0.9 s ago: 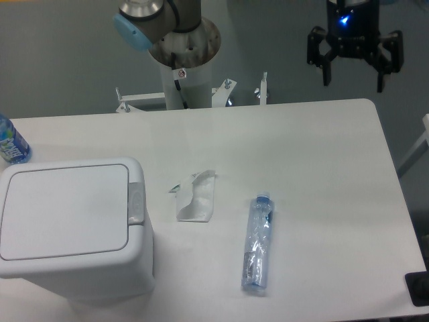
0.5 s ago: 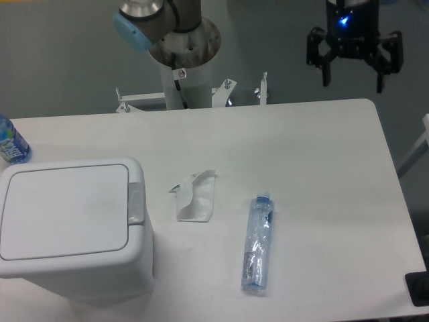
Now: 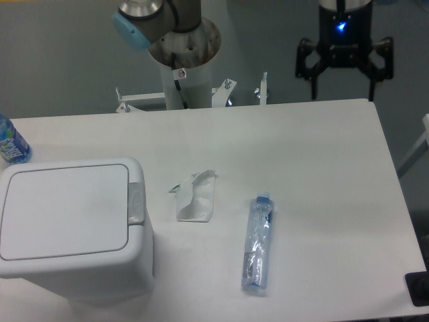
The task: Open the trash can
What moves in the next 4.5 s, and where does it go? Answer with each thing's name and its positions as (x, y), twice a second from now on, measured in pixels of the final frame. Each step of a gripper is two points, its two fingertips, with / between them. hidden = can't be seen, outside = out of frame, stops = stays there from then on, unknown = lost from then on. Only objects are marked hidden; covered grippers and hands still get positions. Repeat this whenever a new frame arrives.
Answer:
white trash can lid: (65, 212) (65, 212) (65, 212) (65, 212) (65, 212) (65, 212) (65, 212) (65, 212) (57, 209) (18, 195)
gripper: (374, 95)/(321, 94) (300, 137)/(248, 139) (222, 175)/(170, 172) (188, 202)/(135, 197) (188, 205)/(136, 200) (190, 211)/(139, 206) (191, 214)/(140, 209) stops

